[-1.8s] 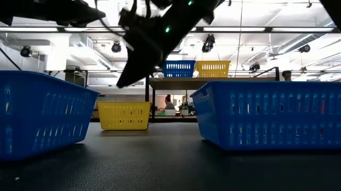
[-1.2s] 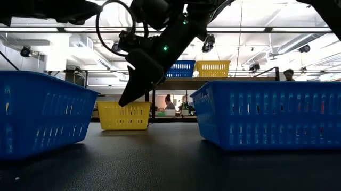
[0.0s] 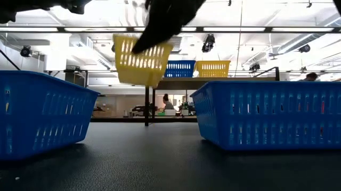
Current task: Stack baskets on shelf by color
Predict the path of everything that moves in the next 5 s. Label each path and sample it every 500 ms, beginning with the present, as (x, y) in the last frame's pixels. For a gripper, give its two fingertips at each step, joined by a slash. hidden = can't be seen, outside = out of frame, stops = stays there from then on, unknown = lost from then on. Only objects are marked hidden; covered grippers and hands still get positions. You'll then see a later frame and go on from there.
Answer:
yellow plastic basket: (142, 60) (164, 48) (185, 36) (207, 24) (209, 45) (210, 56) (211, 62) (212, 66) stops
right gripper: (134, 54)/(132, 51) (157, 42)/(155, 40) (180, 31)/(178, 29) (203, 19)/(202, 18) (206, 41)/(204, 39) (206, 55)/(205, 53) (208, 59)/(206, 57) (213, 59)/(211, 57) (219, 58)/(217, 56) (224, 58)/(221, 57) (223, 59)/(221, 58)

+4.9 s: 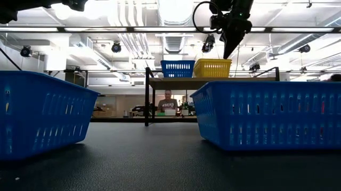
left gripper: outside outside outside outside (115, 1)/(119, 12) (136, 10)/(140, 24) (158, 2)/(160, 15) (161, 4)/(161, 10) (161, 2)/(160, 4) outside outside
right gripper: (225, 59)/(223, 58) (216, 58)/(213, 56) (214, 54)/(212, 52) (215, 49)/(213, 47) (219, 18)/(217, 15) (234, 7)/(229, 3) (269, 15)/(251, 4) (316, 73)/(308, 67) (332, 106)/(328, 103) (330, 103)/(326, 101) (315, 52)/(311, 50)

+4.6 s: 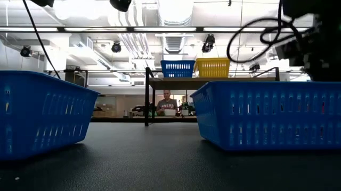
red plastic basket: hidden (309, 63) (275, 16) (242, 5) (247, 31) (249, 55) (248, 65) (248, 68) stops
right gripper: (329, 102)/(326, 99) (311, 39)/(308, 37) outside outside (247, 33)/(245, 32) (244, 47)/(243, 45) (241, 59)/(240, 57) (240, 65)/(238, 63) (241, 60)/(238, 59) (242, 57)/(238, 57) outside

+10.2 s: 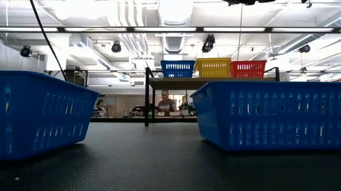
red plastic basket: hidden (15, 33) (76, 20) (95, 10) (96, 10) (100, 13) (102, 15) (103, 17) (85, 21) (92, 26) (100, 28)
right gripper: outside outside (194, 8)/(185, 0) (192, 8)/(184, 1) (193, 11)/(180, 3) (194, 12)/(180, 5) (194, 13)/(181, 6) (192, 8)/(186, 1) outside outside outside

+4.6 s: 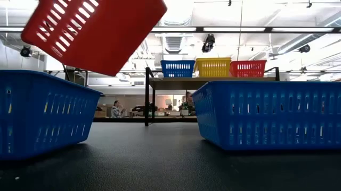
red plastic basket: (95, 27) (101, 29) (112, 28) (141, 29) (176, 25) (202, 28) (222, 41) (241, 53) (248, 62) (249, 62) (249, 66)
right gripper: outside outside (172, 1)/(169, 0) (177, 10)/(175, 7) (199, 10)/(197, 7) (218, 17)/(216, 14) (229, 33)/(227, 31) (240, 50)/(239, 48) (245, 60)/(243, 58) (247, 53)/(244, 51) (243, 50)/(240, 49)

